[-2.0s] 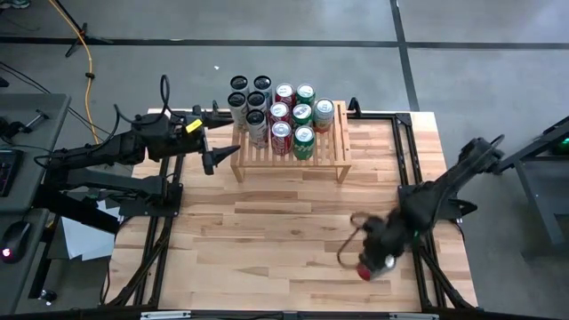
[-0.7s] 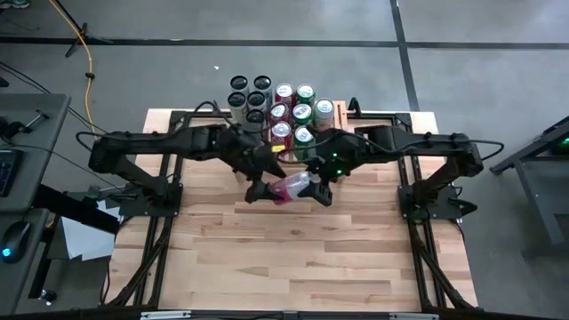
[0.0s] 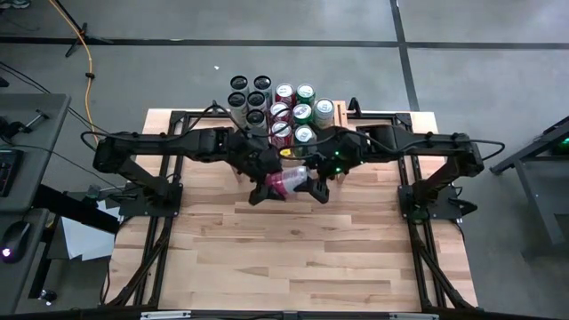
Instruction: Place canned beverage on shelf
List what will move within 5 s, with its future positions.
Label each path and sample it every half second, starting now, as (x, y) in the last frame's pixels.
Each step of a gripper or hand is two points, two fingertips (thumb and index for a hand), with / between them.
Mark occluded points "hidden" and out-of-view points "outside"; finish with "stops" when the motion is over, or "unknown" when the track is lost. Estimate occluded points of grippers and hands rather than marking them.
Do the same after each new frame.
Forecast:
silver and pink beverage can: (287, 181) (270, 175) (253, 168) (246, 165) (253, 169) (272, 171) (306, 172) (341, 172) (346, 163) (336, 147) (327, 133)
robot's left gripper: (288, 183)/(285, 201) (277, 179)/(275, 195) (263, 173)/(254, 189) (264, 171)/(247, 181) (272, 181)/(253, 190) (274, 179)/(255, 188) (278, 166)/(256, 172) (279, 137)/(259, 153) (244, 100)/(248, 126) (224, 101)/(227, 118) (223, 99)/(225, 116)
robot's right gripper: (296, 185)/(299, 169) (299, 187)/(302, 165) (299, 176)/(301, 154) (264, 167)/(260, 140) (262, 175)/(253, 150) (264, 175)/(255, 155) (295, 176)/(287, 157) (339, 176)/(341, 158) (343, 169)/(347, 156) (326, 146)/(333, 132) (321, 131)/(329, 118)

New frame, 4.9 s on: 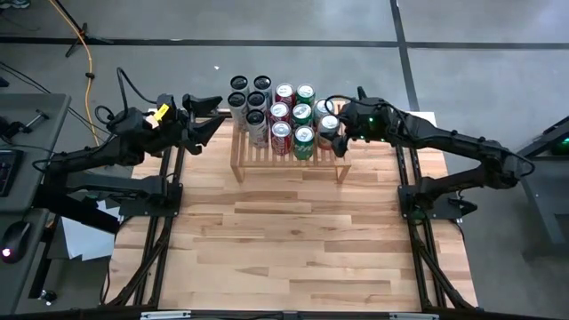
robot's left gripper: (223, 99)/(225, 116) (223, 99)/(225, 117) (223, 100)/(225, 118) (224, 101)/(226, 119) (232, 120)/(232, 135) (239, 159)/(239, 159) (232, 168)/(232, 168) (224, 171)/(224, 171) (226, 173)/(226, 174) (226, 173)/(226, 173) (226, 179)/(226, 179)
robot's right gripper: (321, 133)/(330, 119) (314, 133)/(322, 120) (315, 137)/(325, 120) (326, 131)/(337, 114) (339, 129)/(343, 111) (339, 135)/(339, 134) (339, 142)/(339, 142) (352, 146)/(352, 146) (352, 169)/(352, 169) (367, 185)/(367, 185) (362, 186)/(362, 186)

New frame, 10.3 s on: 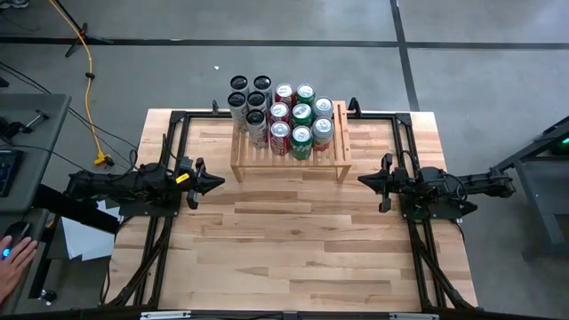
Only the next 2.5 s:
human hand: (10, 237)/(28, 238) (6, 236)/(20, 232) (0, 234)/(6, 221) (0, 234)/(9, 224) stops

